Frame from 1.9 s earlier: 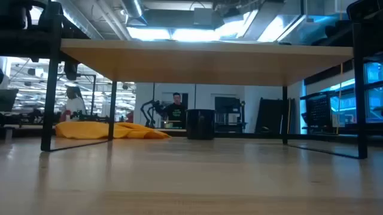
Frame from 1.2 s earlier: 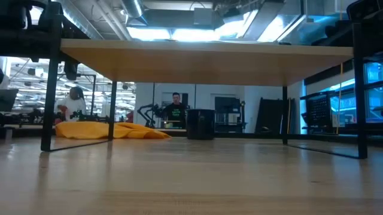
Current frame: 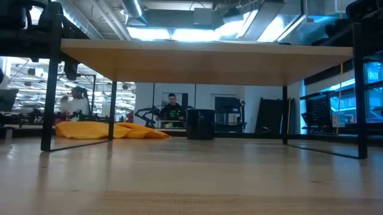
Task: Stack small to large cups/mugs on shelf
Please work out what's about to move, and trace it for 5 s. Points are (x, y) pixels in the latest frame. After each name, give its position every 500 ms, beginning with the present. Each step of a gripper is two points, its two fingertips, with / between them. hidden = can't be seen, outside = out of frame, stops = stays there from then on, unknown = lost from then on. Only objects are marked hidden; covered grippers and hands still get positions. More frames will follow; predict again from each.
robot's right gripper: (334, 20)/(325, 24) outside outside outside outside outside outside outside outside outside outside

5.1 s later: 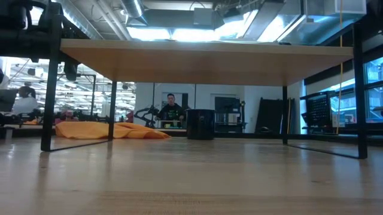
robot's left gripper: (107, 50)/(107, 50) (86, 3)/(86, 3) (78, 36)/(78, 36) (70, 38)/(70, 38) (60, 16)/(60, 16) outside outside outside outside outside outside

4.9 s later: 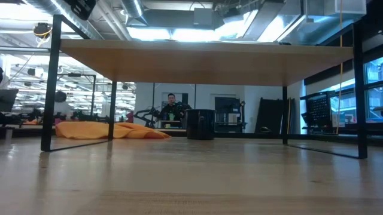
wooden shelf with black metal legs: (204, 69) (204, 69) (197, 69) (190, 69) stops
teal mug: hidden hidden hidden hidden hidden (270, 19) (269, 20) (260, 23) (255, 25) stops
robot's left gripper: outside (103, 1)/(103, 1) (105, 4)/(105, 4) (99, 19)/(99, 19) outside outside outside outside outside outside outside
robot's right gripper: outside outside outside outside outside (248, 29)/(247, 29) (252, 24)/(250, 25) (250, 27)/(245, 29) (232, 8)/(227, 11) (235, 20)/(235, 20) (276, 54)/(276, 54)

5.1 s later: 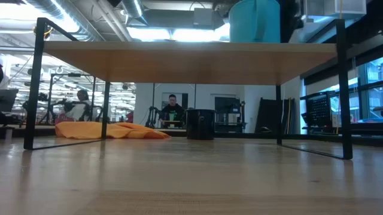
robot's left gripper: outside outside (181, 18)/(181, 18) (199, 18)/(199, 18) (197, 11)/(197, 11) outside outside (111, 7)/(111, 7) (115, 28)/(115, 28) (116, 34)/(116, 34) (114, 42)/(114, 42)
robot's right gripper: (281, 47)/(281, 47) (292, 5)/(292, 5) (285, 14)/(285, 14) (278, 21)/(278, 22) (287, 22)/(287, 23) outside/(272, 6) (240, 42)/(247, 49) (217, 77)/(225, 83) (214, 98)/(222, 102) (206, 104)/(215, 108) (208, 110)/(214, 112)

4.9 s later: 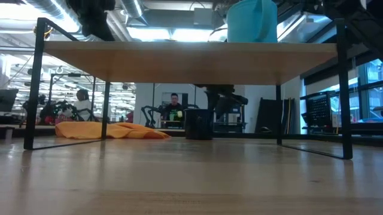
black mug: (199, 124) (197, 118) hidden (175, 29) (179, 20) (182, 15) (181, 19) stops
robot's left gripper: (114, 42)/(114, 42) (115, 41)/(115, 41) (116, 41)/(116, 41) (118, 39)/(118, 39) (127, 50)/(127, 50) (133, 45)/(133, 45) (133, 45)/(133, 45) (133, 42)/(133, 42) (139, 20)/(139, 20) (148, 14)/(148, 14) (150, 22)/(150, 22)
robot's right gripper: (208, 110)/(215, 113) (207, 95)/(208, 96) (205, 45)/(206, 46) (190, 23)/(191, 25) (195, 6)/(197, 8) (204, 0)/(207, 2) (205, 12)/(212, 16) (206, 3)/(214, 7) outside outside outside

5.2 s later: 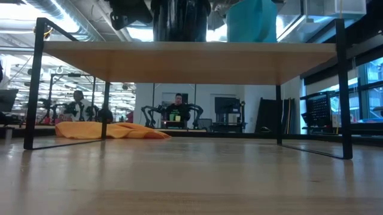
robot's left gripper: (150, 22)/(150, 22) (152, 24)/(152, 24) (161, 25)/(161, 25) (149, 34)/(149, 34) outside outside outside outside outside outside outside
robot's right gripper: outside (191, 7)/(191, 7) (189, 10)/(190, 10) outside outside outside outside outside outside outside outside

